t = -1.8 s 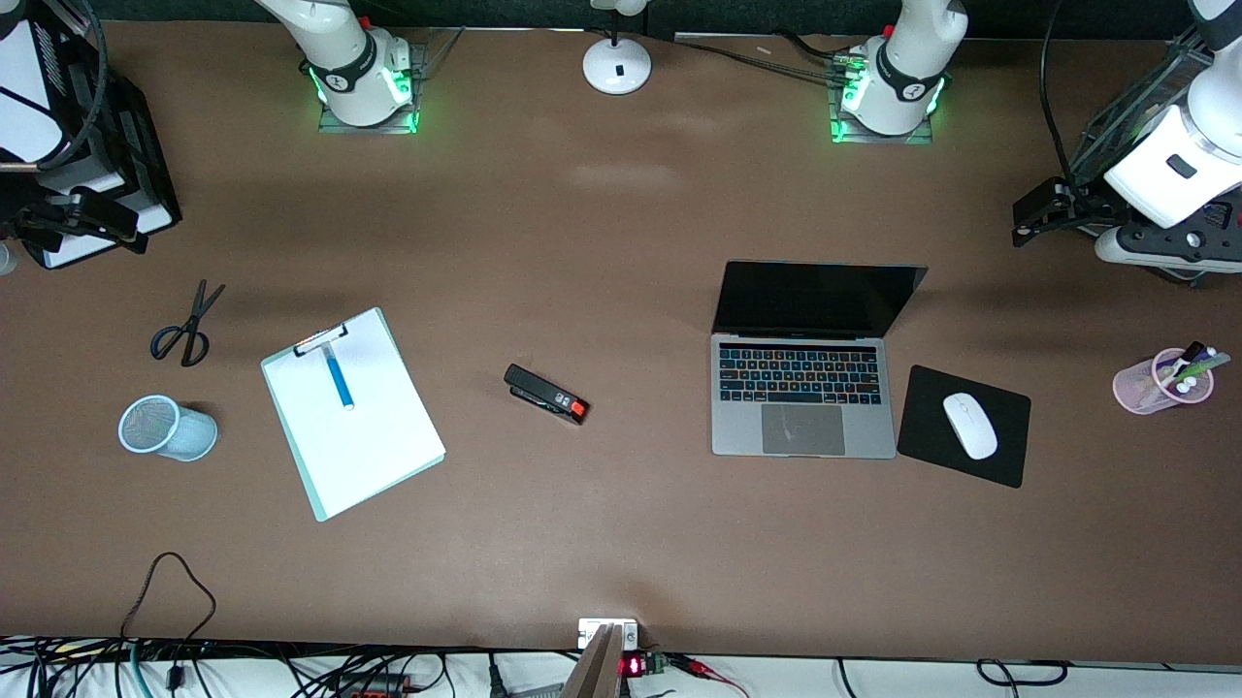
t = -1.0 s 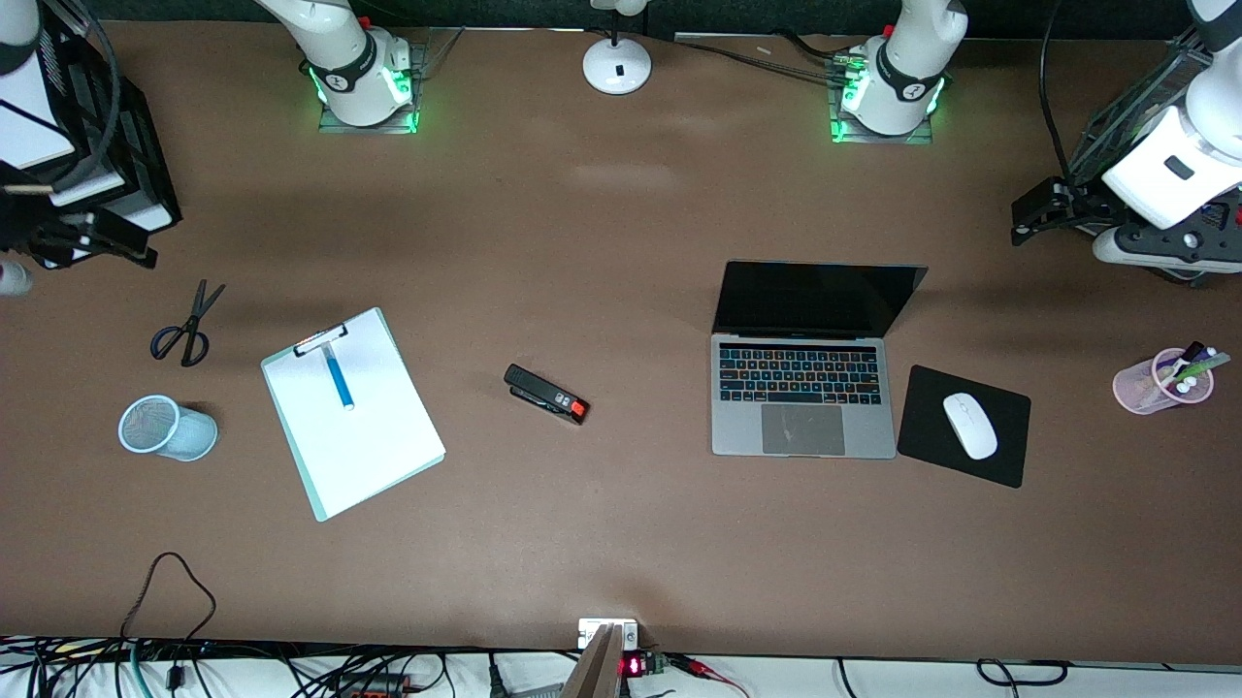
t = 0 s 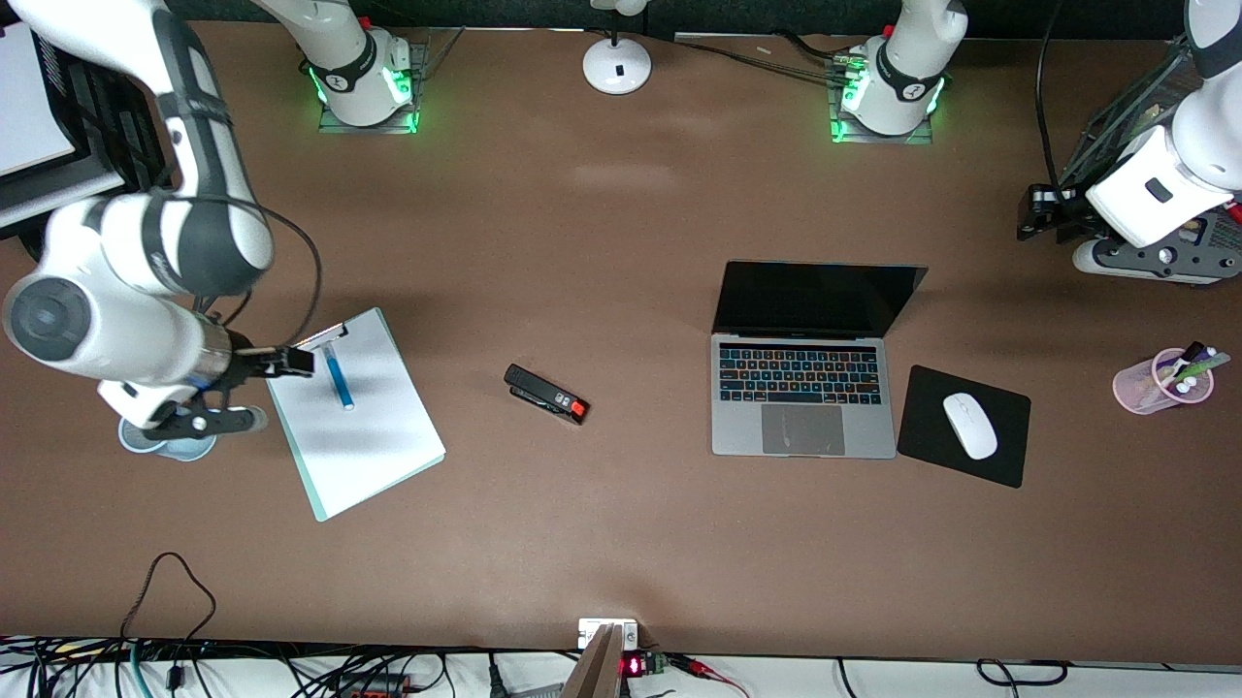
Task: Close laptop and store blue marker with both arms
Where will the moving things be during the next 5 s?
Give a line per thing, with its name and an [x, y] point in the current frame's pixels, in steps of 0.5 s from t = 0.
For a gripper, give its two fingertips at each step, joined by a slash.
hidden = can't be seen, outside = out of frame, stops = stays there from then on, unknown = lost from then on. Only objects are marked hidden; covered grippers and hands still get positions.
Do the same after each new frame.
blue marker: [338, 376] [338, 376] [338, 376] [338, 376] [338, 376] [338, 376] [338, 376] [337, 376] [328, 379] [275, 388] [214, 398]
robot's left gripper: [1016, 233]/[1057, 237] [1015, 232]/[1023, 233] [919, 234]/[926, 236] [868, 217]/[874, 218] [836, 236]/[841, 238] [829, 241]/[834, 242] [825, 252]/[829, 253] [821, 265]/[821, 265] [819, 277]/[819, 277] [818, 299]/[818, 300] [829, 330]/[829, 330]
robot's right gripper: [243, 377]/[304, 371] [263, 387]/[320, 375] [282, 408]/[334, 389] [304, 412]/[354, 391] [318, 410]/[364, 390] [328, 408]/[363, 393] [333, 406]/[357, 396] [341, 403]/[350, 400] [338, 408]/[347, 404] [298, 425]/[308, 419] [202, 427]/[212, 418]

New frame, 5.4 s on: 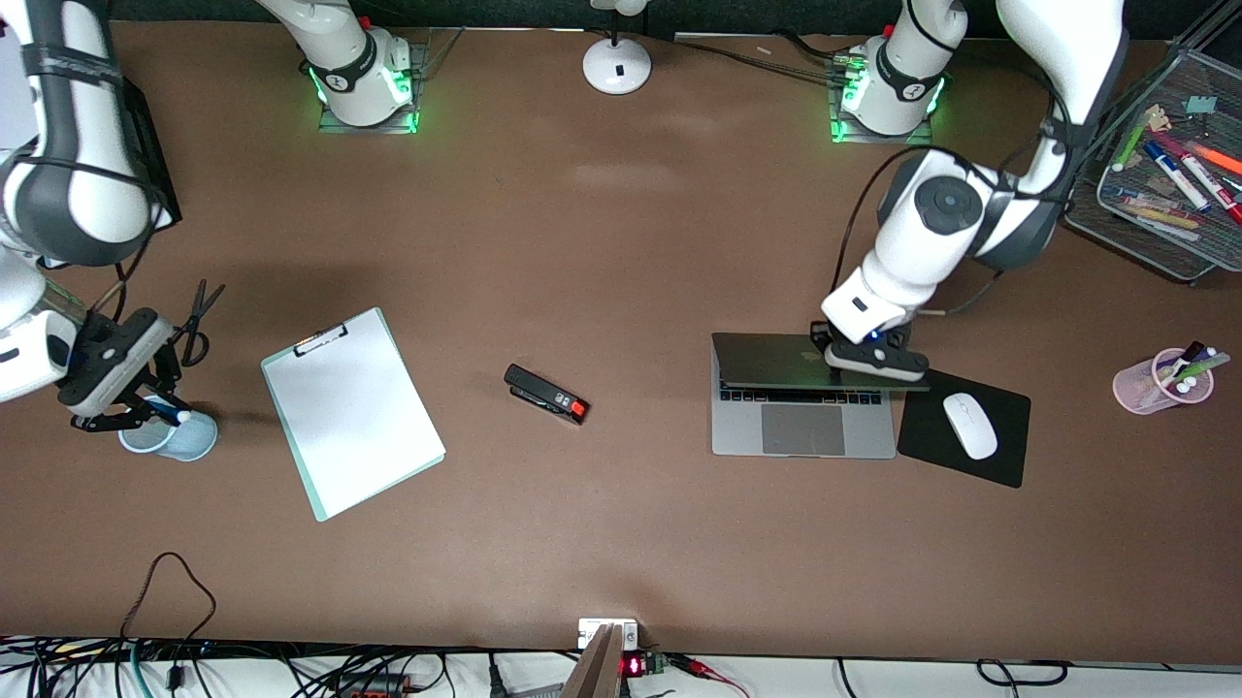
blue marker: [159, 407] [167, 399] [183, 376] [150, 357] [158, 376] [167, 396] [166, 402] [165, 408] [166, 415] stops
robot's left gripper: [831, 365]/[832, 365] [824, 399]/[825, 399] [822, 421]/[822, 421] [817, 425]/[818, 425] [822, 430]/[822, 431] [852, 390]/[853, 390] [864, 329]/[893, 334] [878, 283]/[947, 297] [928, 253]/[1006, 267] [1006, 247]/[1086, 267] [1063, 242]/[1147, 255]
robot's right gripper: [175, 422]/[183, 411] [173, 407]/[178, 396] [199, 367]/[202, 357] [162, 347]/[165, 337] [168, 375]/[171, 365] [177, 387]/[180, 377] [158, 397]/[162, 387] [173, 394]/[177, 385] [171, 399]/[178, 382] [156, 414]/[174, 370] [114, 410]/[140, 349]

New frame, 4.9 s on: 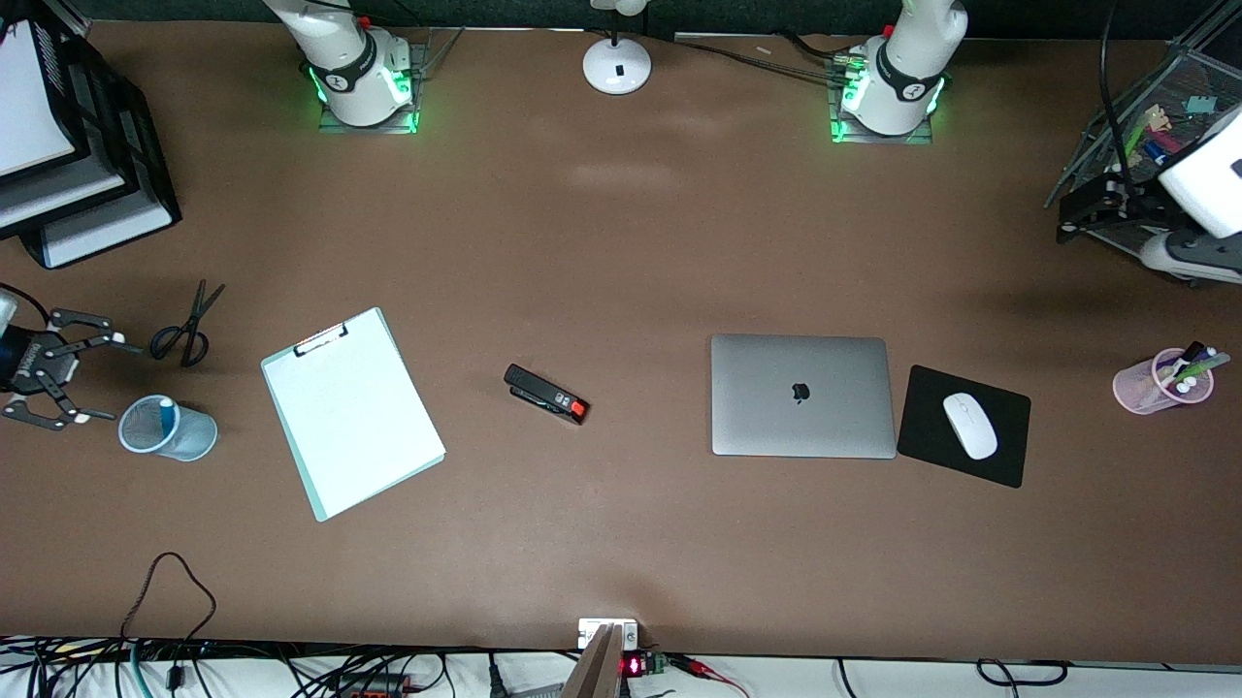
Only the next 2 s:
robot's left gripper: [1059, 237]/[1142, 252] [1044, 249]/[1124, 262] stops
robot's right gripper: [119, 415]/[145, 354] [131, 380]/[162, 321] [181, 343]/[227, 312] [179, 278]/[243, 277] [59, 229]/[135, 235]

